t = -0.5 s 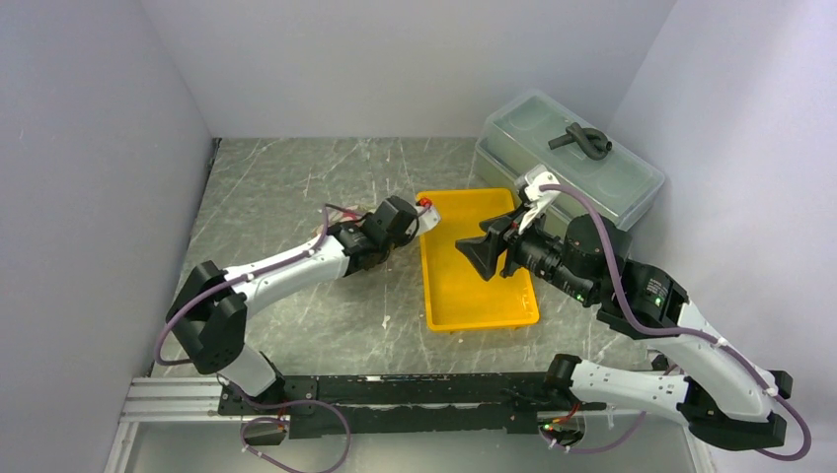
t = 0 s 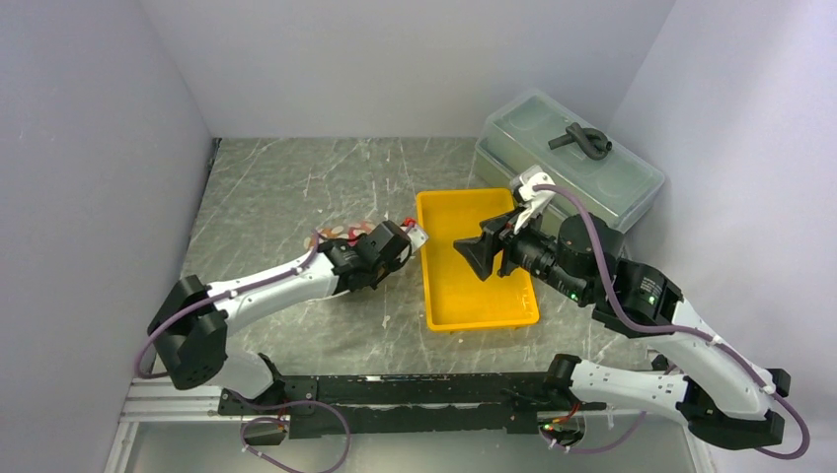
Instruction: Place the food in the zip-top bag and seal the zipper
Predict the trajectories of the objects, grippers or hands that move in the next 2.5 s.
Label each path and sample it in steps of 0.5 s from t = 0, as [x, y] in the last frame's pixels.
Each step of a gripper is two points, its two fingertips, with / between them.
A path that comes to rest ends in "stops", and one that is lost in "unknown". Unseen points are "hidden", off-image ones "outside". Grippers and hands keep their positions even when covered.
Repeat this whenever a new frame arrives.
robot's left gripper: [371, 266]/[371, 266] [363, 274]/[375, 284] [358, 260]/[390, 285] [338, 238]/[375, 260] [285, 226]/[327, 231] [277, 240]/[318, 245]
robot's right gripper: [456, 241]/[480, 223] [451, 246]/[479, 227] [448, 243]/[479, 225] [471, 234]/[507, 224] [503, 234]/[536, 236] [503, 253]/[534, 248]

